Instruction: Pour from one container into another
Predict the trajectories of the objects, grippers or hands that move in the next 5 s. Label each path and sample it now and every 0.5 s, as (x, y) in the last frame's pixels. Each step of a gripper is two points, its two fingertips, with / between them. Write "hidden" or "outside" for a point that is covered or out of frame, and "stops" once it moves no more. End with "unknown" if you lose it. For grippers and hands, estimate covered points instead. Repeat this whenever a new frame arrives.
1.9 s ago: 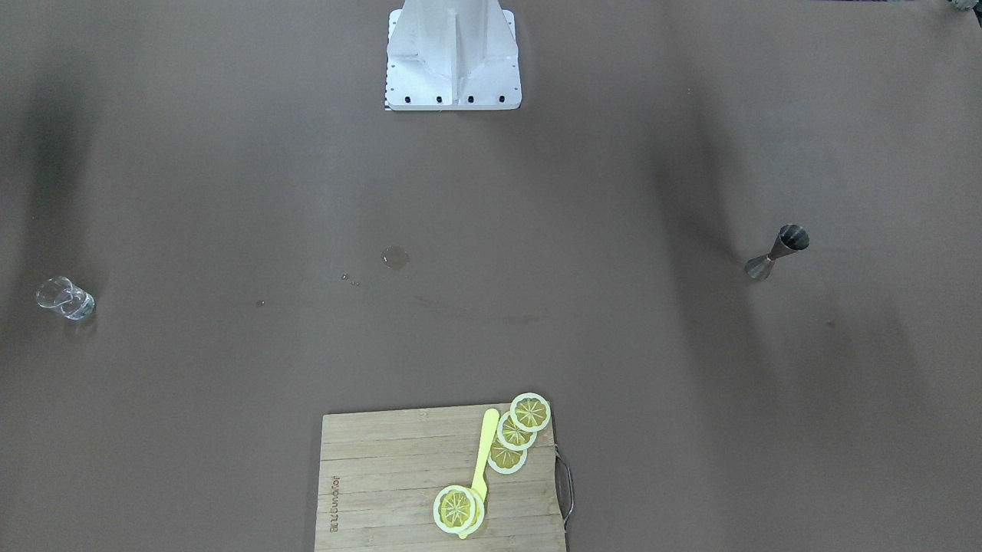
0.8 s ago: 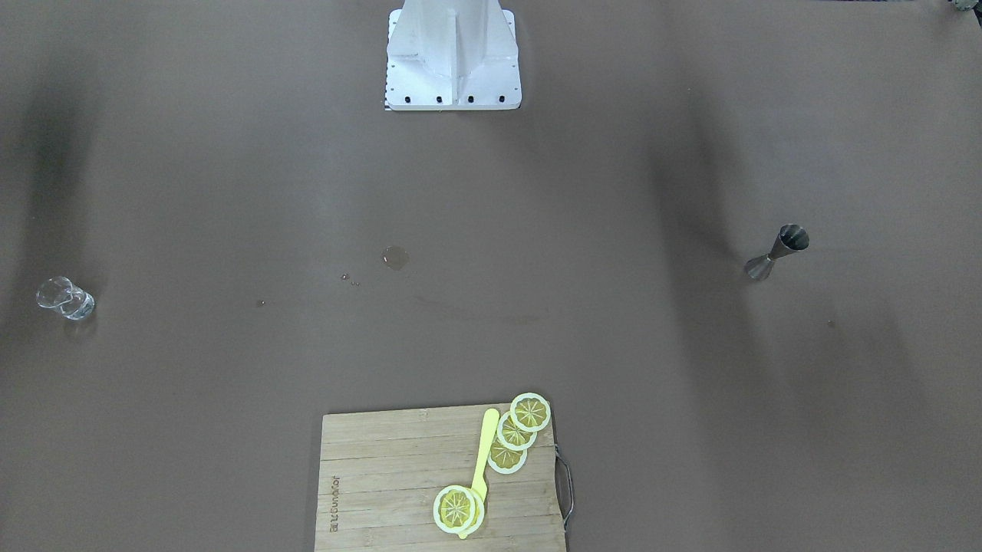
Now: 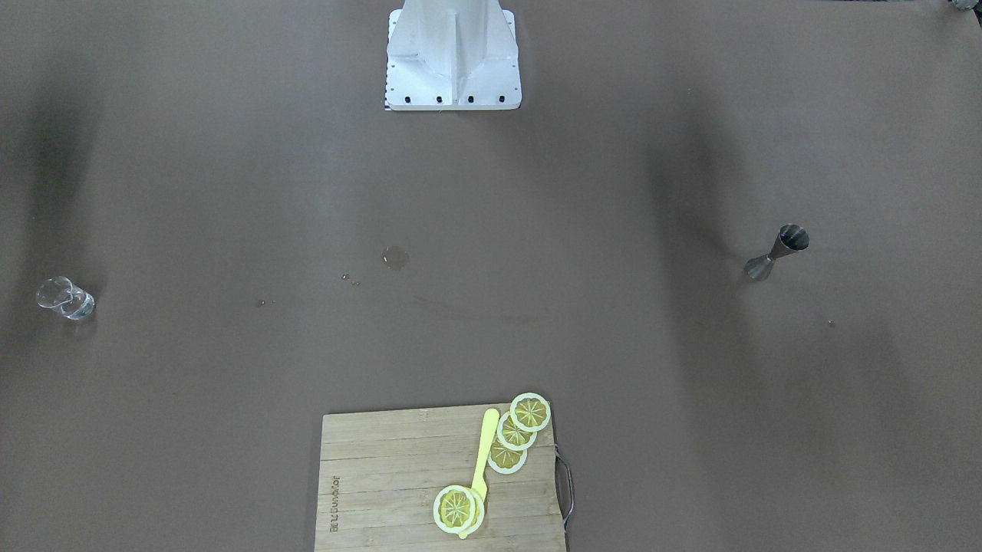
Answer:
robot's left gripper: outside outside outside outside outside outside outside/(929, 184) (949, 189)/(879, 187) (911, 198)/(843, 194) (883, 222)/(821, 217) (854, 248)/(797, 240)
robot's right gripper: outside outside outside outside (17, 230)/outside (47, 252)/(1, 298) (63, 270)/(18, 317) (62, 265)/(16, 311) (72, 275)/(24, 320) (85, 289)/(35, 333) (92, 286)/(45, 329)

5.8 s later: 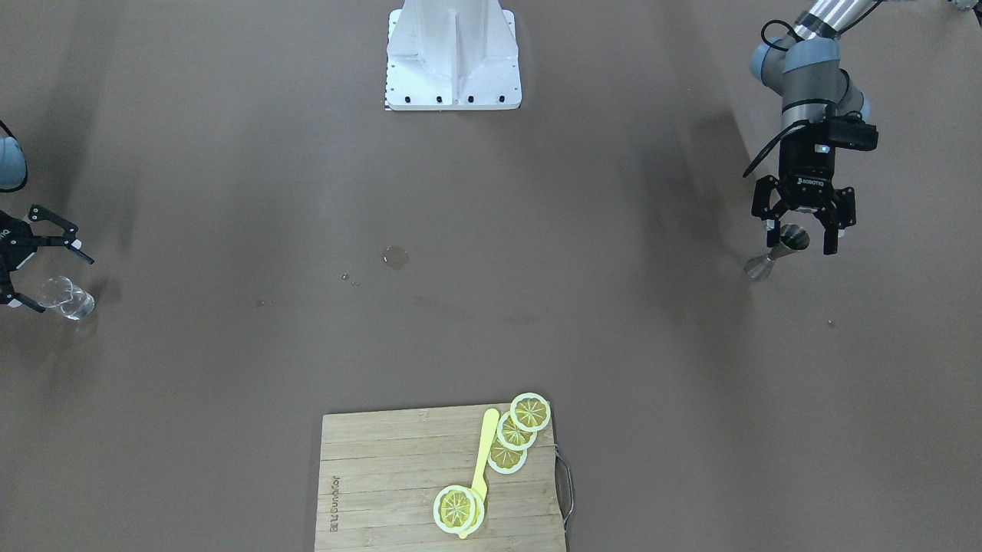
small clear glass cup: (66, 299) (66, 299) (66, 299) (66, 299) (66, 299) (66, 299) (66, 299) (86, 302) (118, 307) (149, 312) (178, 313)
steel double-cone jigger: (776, 253) (776, 253) (776, 253) (776, 253) (776, 253) (776, 253) (776, 253) (776, 252) (775, 249) (773, 247) (737, 238)
robot's left gripper: (829, 256)/(775, 249) (828, 256)/(774, 250) (820, 262)/(768, 256) (810, 269)/(760, 264) (809, 269)/(760, 265) (802, 270)/(756, 266) (798, 271)/(753, 267) (789, 273)/(757, 271) (777, 275)/(766, 273) (774, 271)/(763, 270) (742, 263)/(731, 261)
robot's right gripper: (93, 266)/(47, 310) (84, 260)/(39, 303) (80, 276)/(30, 319) (75, 287)/(22, 328) (90, 284)/(40, 325) (99, 287)/(53, 324) (96, 298)/(69, 319) (108, 291)/(83, 314) (148, 293)/(127, 319) (182, 309)/(162, 339) (204, 314)/(184, 345)

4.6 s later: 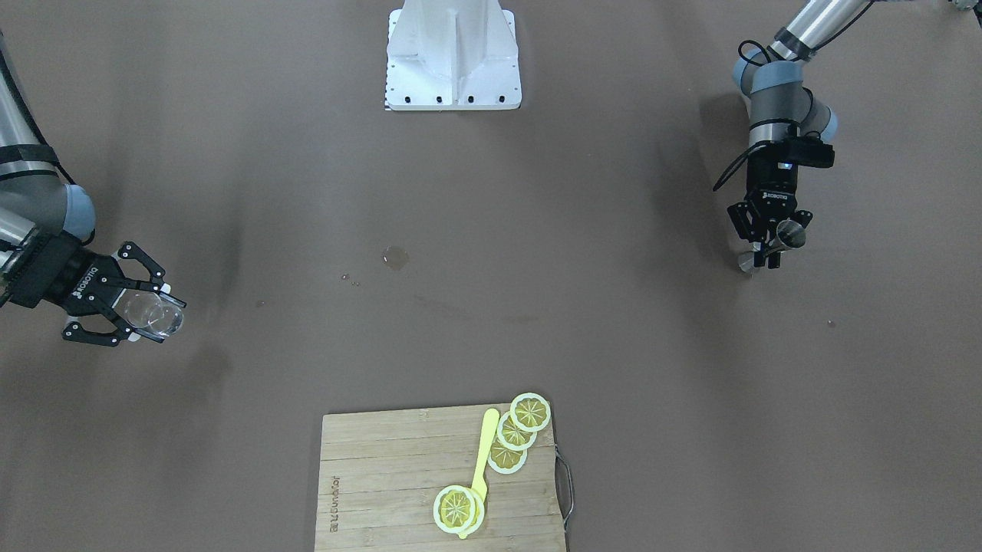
small clear glass cup: (152, 313) (181, 313) (210, 314) (239, 312) (267, 300) (287, 284) (308, 268) (334, 243) (364, 215) stops
steel double-cone jigger: (773, 247) (733, 237) (693, 228) (650, 219) (602, 213) (569, 221) (537, 229) (513, 239) (493, 251) (473, 257) (457, 259)
robot's left gripper: (772, 271)/(761, 269) (739, 263)/(728, 260) (701, 253)/(690, 248) (634, 239)/(624, 232) (587, 236)/(577, 228) (549, 240)/(541, 232) (518, 253)/(513, 244) (510, 263)/(507, 252) (488, 274)/(487, 262) (458, 282)/(457, 271) (447, 285)/(446, 274)
robot's right gripper: (185, 310)/(165, 340) (206, 314)/(187, 345) (242, 313)/(223, 345) (272, 306)/(256, 338) (296, 294)/(281, 327) (310, 289)/(297, 323) (335, 265)/(323, 299) (364, 241)/(355, 275) (386, 214)/(378, 248) (403, 204)/(396, 237) (397, 200)/(390, 233)

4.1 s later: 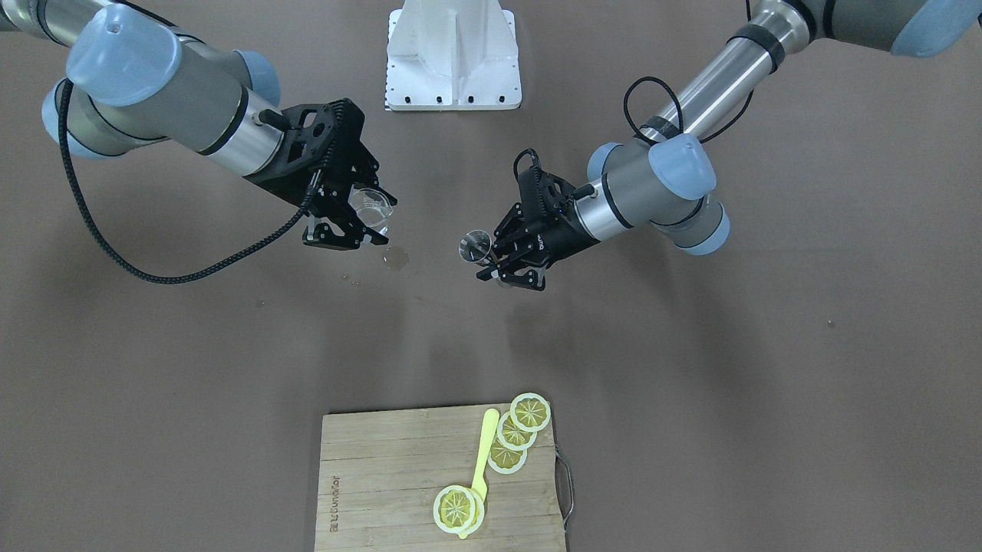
small clear glass cup: (371, 209) (369, 208) (366, 207) (364, 207) (364, 209) (366, 209) (368, 210) (374, 214) (383, 219) (389, 223) (390, 224)
steel double-cone jigger: (485, 256) (469, 258) (453, 259) (437, 260) (426, 256) stops
robot's left gripper: (480, 277)/(478, 266) (454, 282)/(453, 271) (445, 286)/(444, 274) (432, 282)/(431, 271) (419, 278)/(419, 266) stops

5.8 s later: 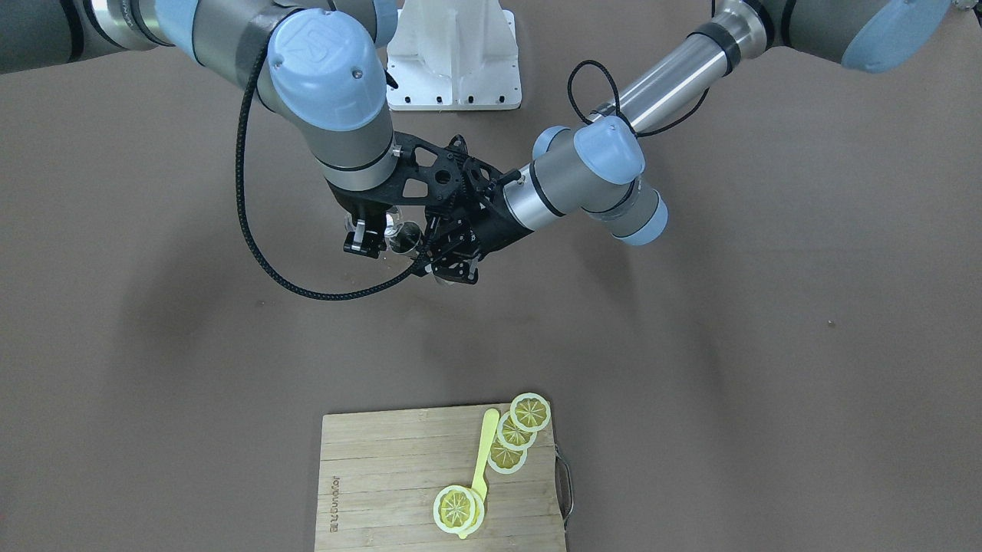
small clear glass cup: (384, 224) (380, 223) (376, 223) (375, 222) (376, 220) (376, 219) (377, 219) (377, 218) (370, 212) (361, 205) (340, 202)
robot's right gripper: (389, 215)/(380, 247) (393, 217)/(384, 249) (388, 214)/(379, 247) (392, 212)/(382, 244) (392, 211)/(383, 243) (391, 209)/(382, 242) (391, 210)/(381, 242) (391, 209)/(381, 241) (390, 208)/(381, 241) (377, 198)/(369, 230) (367, 201)/(360, 233)

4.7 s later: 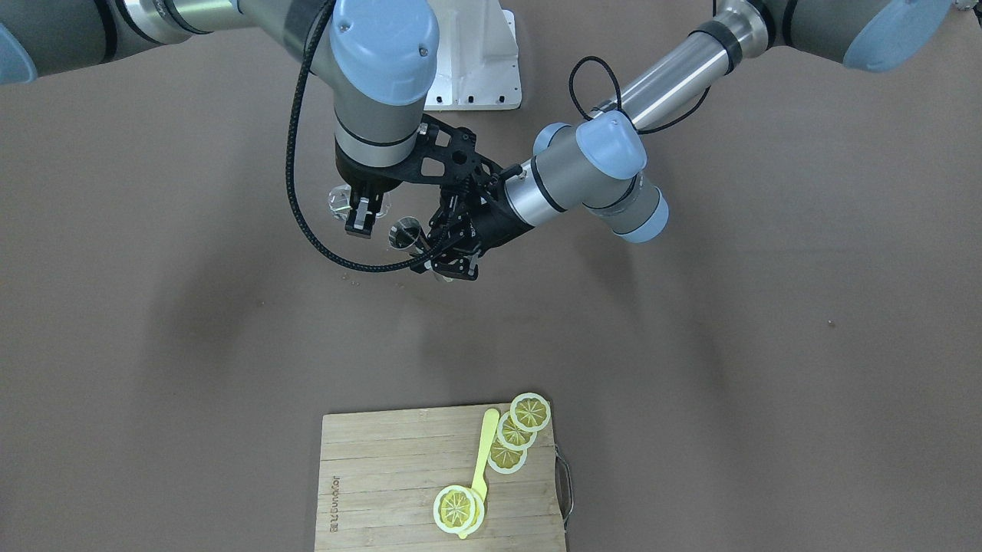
small clear glass cup: (358, 202) (328, 202) (299, 201) (258, 206) (205, 215) (147, 233) (85, 246) (28, 251) hidden hidden (64, 296)
steel double-cone jigger: (422, 250) (424, 245) (427, 240) (443, 231) (473, 218) (530, 203) (599, 195) (674, 195) (734, 195) (786, 195) (826, 196)
robot's left gripper: (414, 270)/(413, 259) (415, 270)/(414, 258) (415, 265)/(415, 254) (432, 255)/(430, 244) (464, 244)/(462, 234) (513, 223)/(508, 212) (588, 219)/(579, 209) (661, 224)/(650, 217) (734, 225)/(720, 220) (787, 223)/(773, 220) (831, 221)/(817, 219)
robot's right gripper: (372, 196)/(364, 229) (356, 201)/(349, 233) (319, 202)/(311, 234) (269, 211)/(260, 244) (227, 218)/(217, 250) (180, 234)/(166, 265) (114, 251)/(89, 279) (61, 257)/(28, 282) (11, 276)/outside (23, 290)/outside (90, 306)/(58, 325)

